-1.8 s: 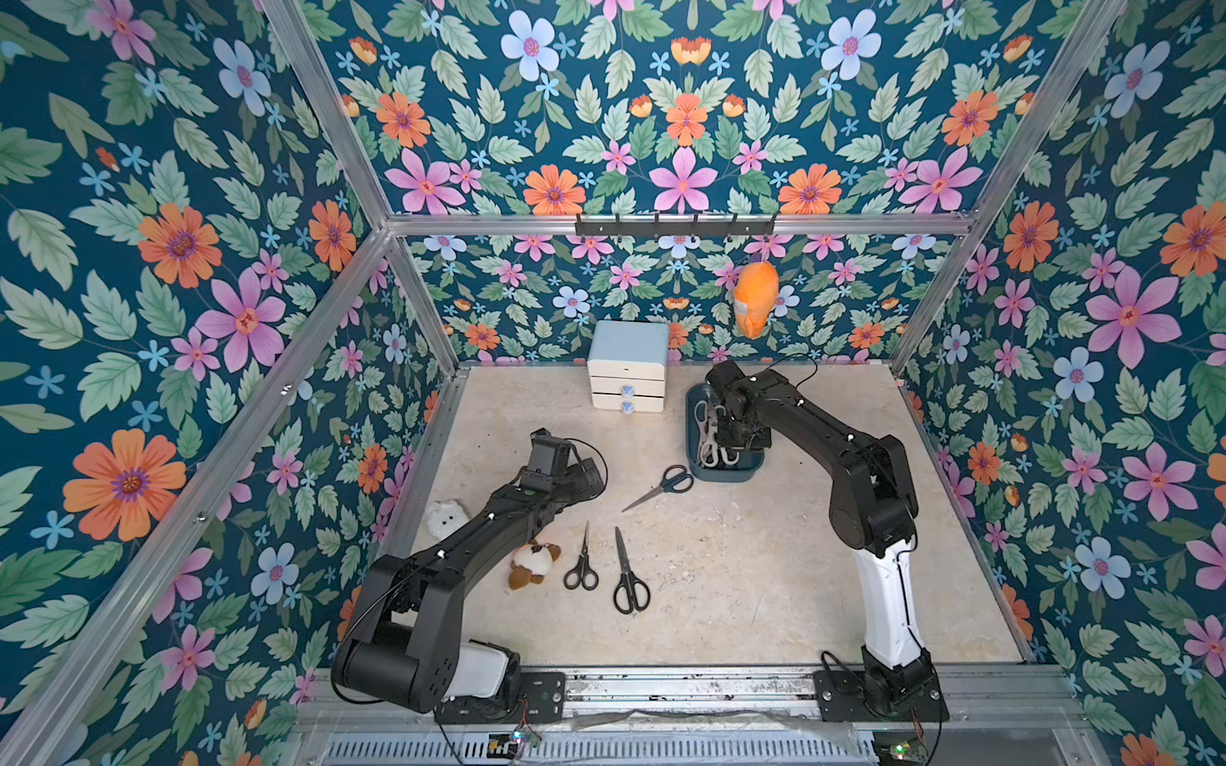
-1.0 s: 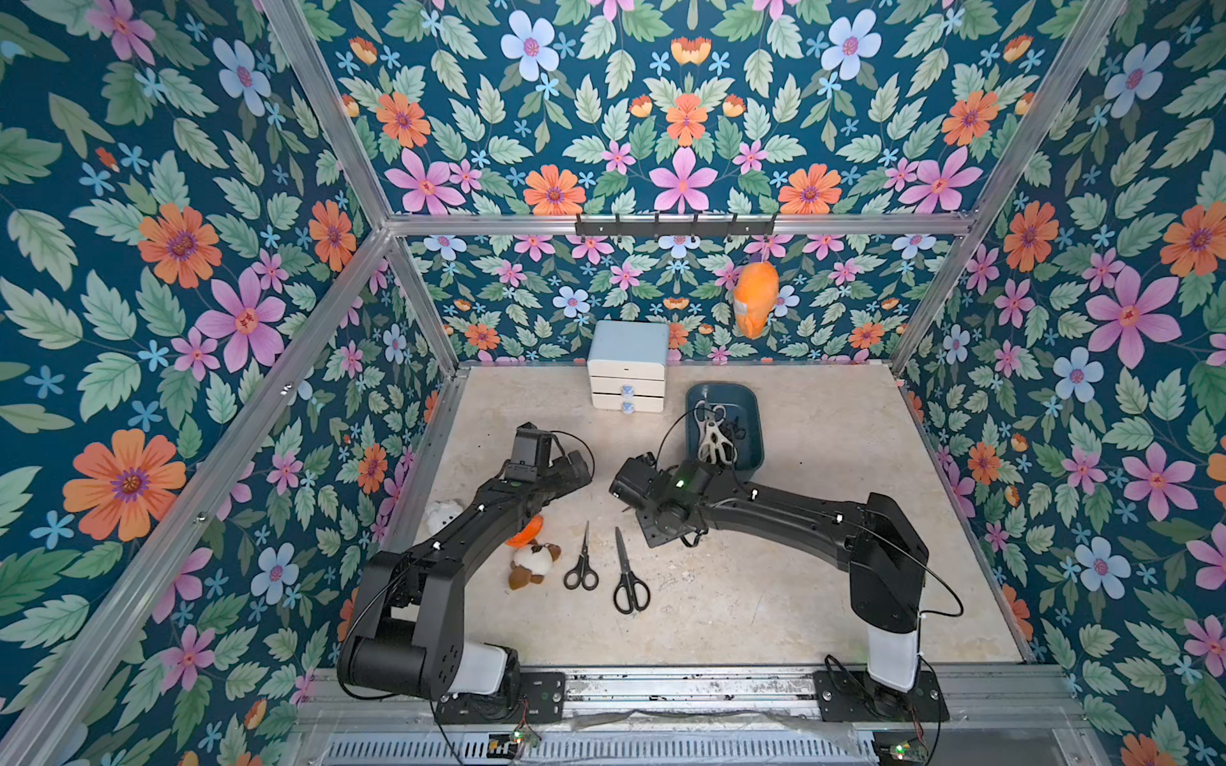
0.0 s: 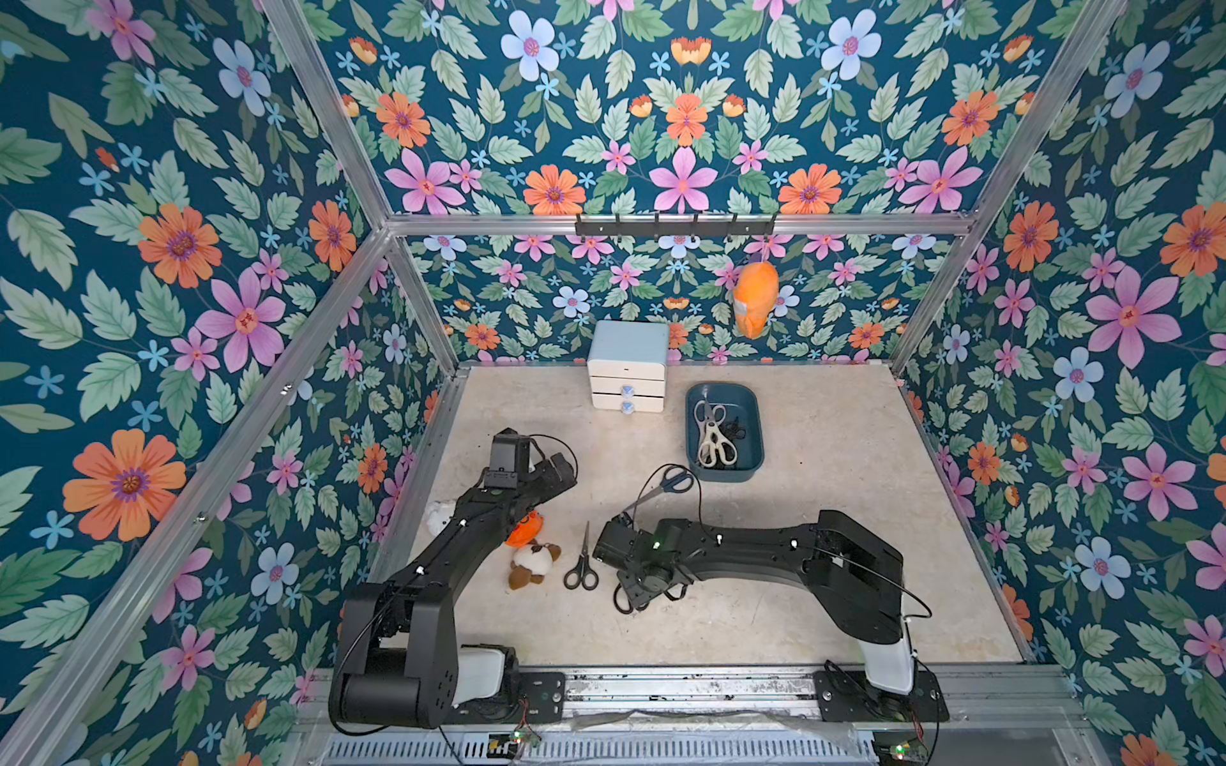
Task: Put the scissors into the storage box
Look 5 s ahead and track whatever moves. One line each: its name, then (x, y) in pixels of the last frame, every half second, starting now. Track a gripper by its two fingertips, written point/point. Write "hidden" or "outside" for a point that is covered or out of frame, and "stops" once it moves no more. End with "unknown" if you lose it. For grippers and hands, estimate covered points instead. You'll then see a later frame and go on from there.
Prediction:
large black scissors: (628, 578) (627, 578) (625, 577) (635, 525) (671, 452) (712, 423) (725, 434) (726, 440) hidden hidden hidden
left gripper: (563, 463)/(573, 479) (565, 463)/(574, 479) (567, 463)/(576, 479) (571, 459)/(581, 475) (578, 455)/(585, 471) (583, 452)/(591, 468) (586, 449)/(593, 464) (586, 453)/(594, 468) (584, 458)/(592, 474) stops
right gripper: (621, 584)/(642, 582) (621, 582)/(634, 582) (621, 580)/(630, 580) (633, 531)/(642, 529) (671, 460)/(680, 458) (712, 431)/(720, 429) (722, 440)/(731, 439) (713, 446)/(732, 443) (680, 457)/(697, 463) (668, 475)/(684, 484) (667, 476)/(682, 485)

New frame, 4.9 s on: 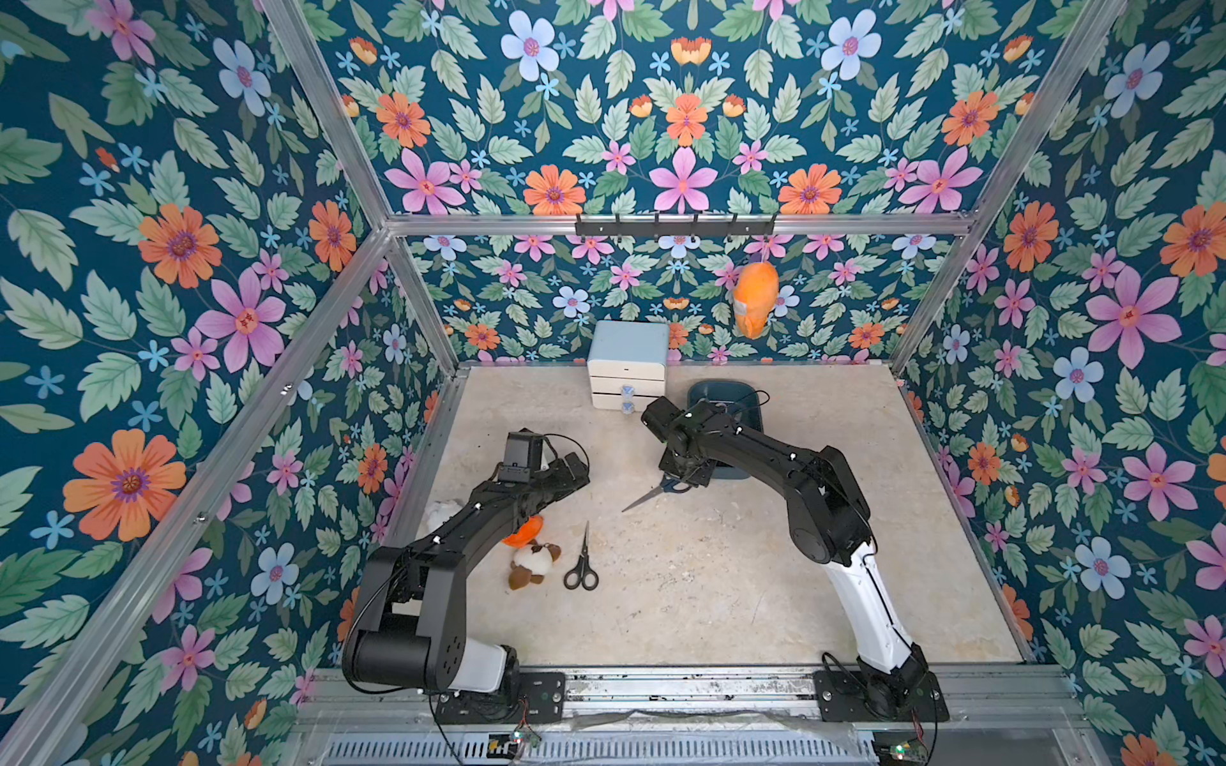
blue-handled scissors: (665, 484) (665, 486) (664, 489) (663, 489) (655, 481) (672, 447) (719, 420) stops
left gripper: (579, 463)/(586, 479) (577, 465)/(586, 480) (576, 465)/(585, 481) (576, 463)/(584, 478) (580, 451)/(587, 466) (584, 439)/(591, 454) (584, 437)/(592, 452) (580, 437)/(587, 452) (574, 439)/(583, 455) (573, 441)/(582, 457) (565, 447)/(575, 462)
right gripper: (667, 475)/(682, 484) (670, 481)/(681, 487) (670, 484)/(678, 489) (670, 483)/(676, 489) (666, 469)/(672, 475) (683, 430)/(689, 436) (728, 403)/(733, 407) (739, 406)/(745, 410) (734, 408)/(747, 414) (717, 405)/(733, 412) (669, 433)/(687, 437)

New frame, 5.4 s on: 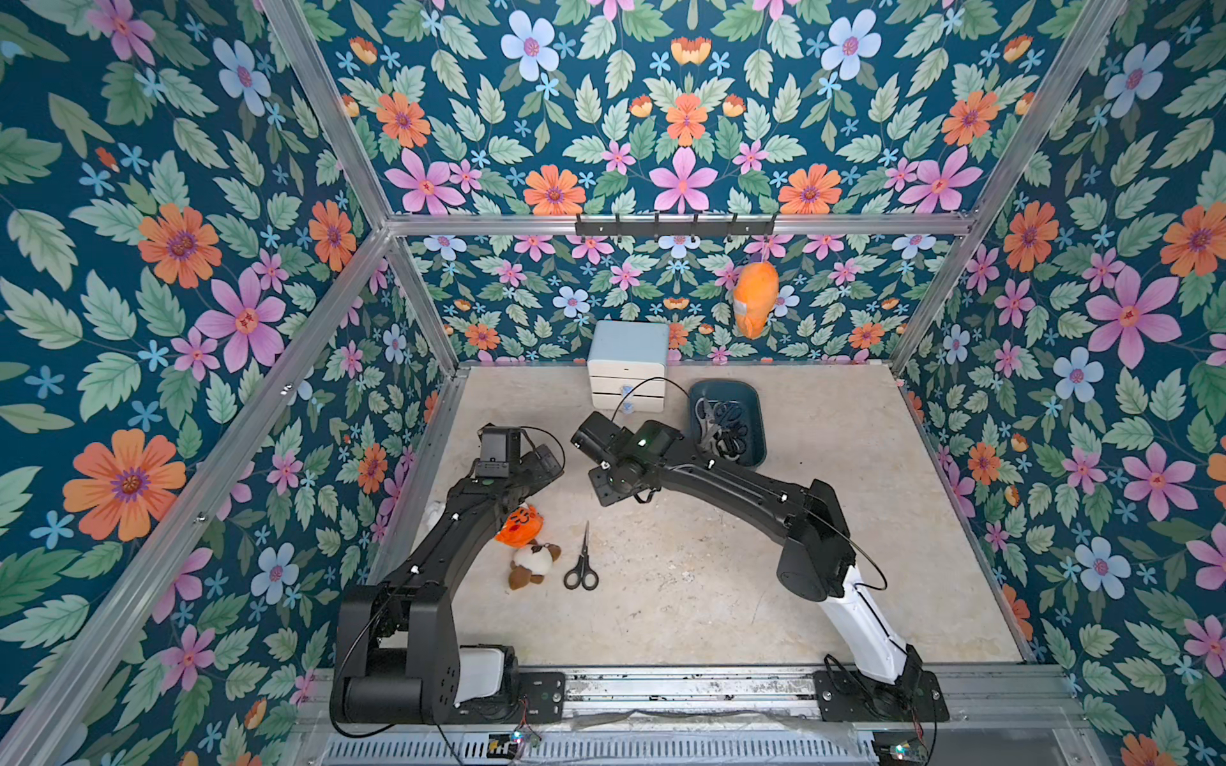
small black scissors: (582, 565) (582, 565) (582, 565) (582, 565) (585, 565) (586, 565) (588, 563) (608, 546) (641, 493) (703, 430) (721, 425)
left gripper: (550, 456)/(559, 469) (539, 452)/(550, 466) (535, 449)/(547, 463) (534, 448)/(546, 462) (536, 449)/(547, 463) (538, 450)/(549, 463) (538, 448)/(550, 462) (543, 442)/(554, 457) (550, 433)/(560, 447) (572, 423)/(580, 437) (577, 418)/(584, 433)
right gripper: (601, 494)/(621, 494) (584, 553)/(603, 553) (578, 573)/(597, 573) (577, 572)/(595, 572) (581, 571)/(592, 571) (582, 571)/(592, 571) (584, 569)/(594, 569) (604, 552)/(614, 552) (638, 500)/(648, 500) (701, 435)/(710, 435) (718, 427)/(727, 427)

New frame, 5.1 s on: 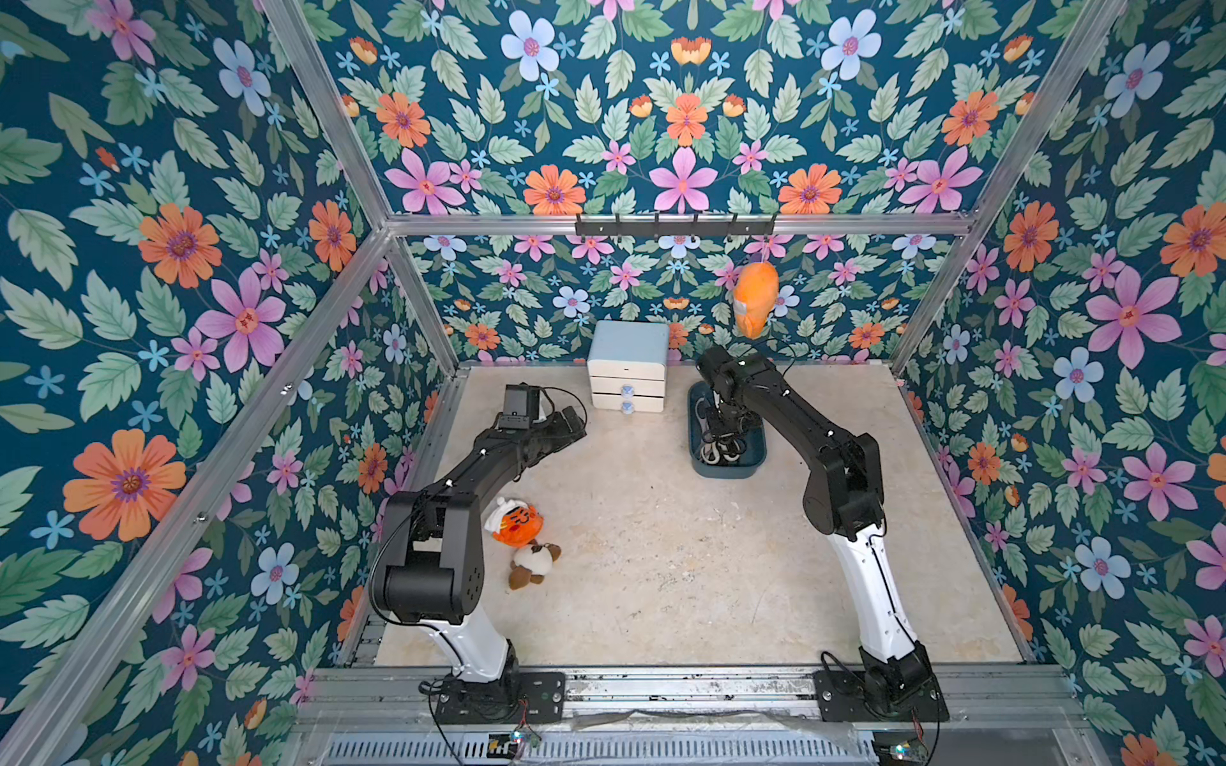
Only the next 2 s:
left gripper: (577, 417)/(584, 433) (567, 422)/(575, 437) (545, 446)/(550, 464) (539, 467)/(542, 488) (542, 483)/(544, 504)
right gripper: (718, 429)/(728, 429) (716, 421)/(732, 426) (785, 457)/(791, 472) (831, 480)/(828, 502) (835, 479)/(830, 502)

